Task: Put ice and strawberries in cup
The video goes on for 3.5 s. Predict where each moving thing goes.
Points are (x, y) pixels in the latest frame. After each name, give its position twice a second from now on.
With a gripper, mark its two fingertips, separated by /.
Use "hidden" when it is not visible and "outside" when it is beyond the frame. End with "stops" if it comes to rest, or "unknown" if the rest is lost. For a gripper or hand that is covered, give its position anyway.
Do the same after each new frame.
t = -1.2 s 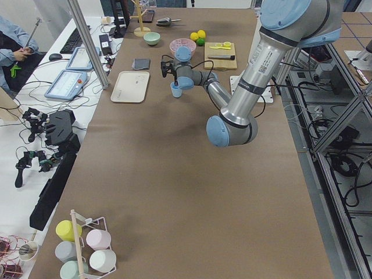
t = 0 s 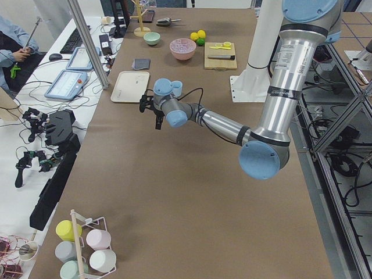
robot's left gripper: (158, 128)/(161, 114) (145, 157)/(152, 142) (153, 194)/(162, 176) (169, 226)/(173, 203) (169, 228)/(173, 205) (169, 227)/(173, 204) stops

